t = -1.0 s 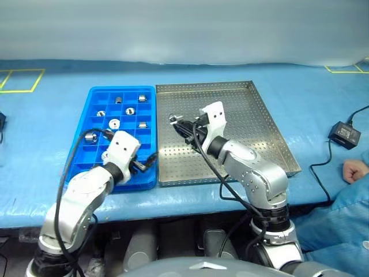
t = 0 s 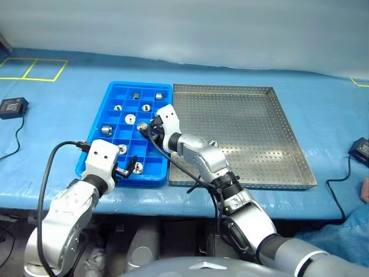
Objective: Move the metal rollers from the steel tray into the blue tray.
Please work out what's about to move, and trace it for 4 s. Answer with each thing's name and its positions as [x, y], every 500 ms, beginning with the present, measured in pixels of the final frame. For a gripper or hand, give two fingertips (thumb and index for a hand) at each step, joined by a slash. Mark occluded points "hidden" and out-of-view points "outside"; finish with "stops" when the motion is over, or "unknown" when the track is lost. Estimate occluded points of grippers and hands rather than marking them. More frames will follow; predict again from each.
metal roller: [142, 126] hidden [131, 137] [131, 137] [133, 137] [137, 136] [140, 135] hidden hidden
metal roller: [213, 145] [209, 146] [205, 147] [203, 148] [183, 140] [160, 139] [155, 151] [149, 152] [147, 152]
left gripper: [136, 155]/[114, 148] [160, 150]/[140, 141] [177, 150]/[158, 138] [180, 153]/[161, 141] [165, 159]/[145, 148] [151, 163]/[131, 153] [157, 156]/[136, 148] [168, 138]/[145, 128] [165, 138]/[141, 129]
right gripper: [139, 130]/[145, 126] [175, 134]/[184, 131] [196, 143]/[206, 139] [197, 148]/[207, 144] [177, 142]/[186, 138] [153, 141]/[162, 136] [156, 139]/[170, 130] [189, 141]/[207, 127] [194, 145]/[212, 130]
human hand: [366, 196]/[367, 201] [364, 191]/[363, 197] [359, 185]/[357, 190] [357, 182]/[354, 187] [360, 186]/[359, 193] [363, 190]/[364, 199] outside outside outside

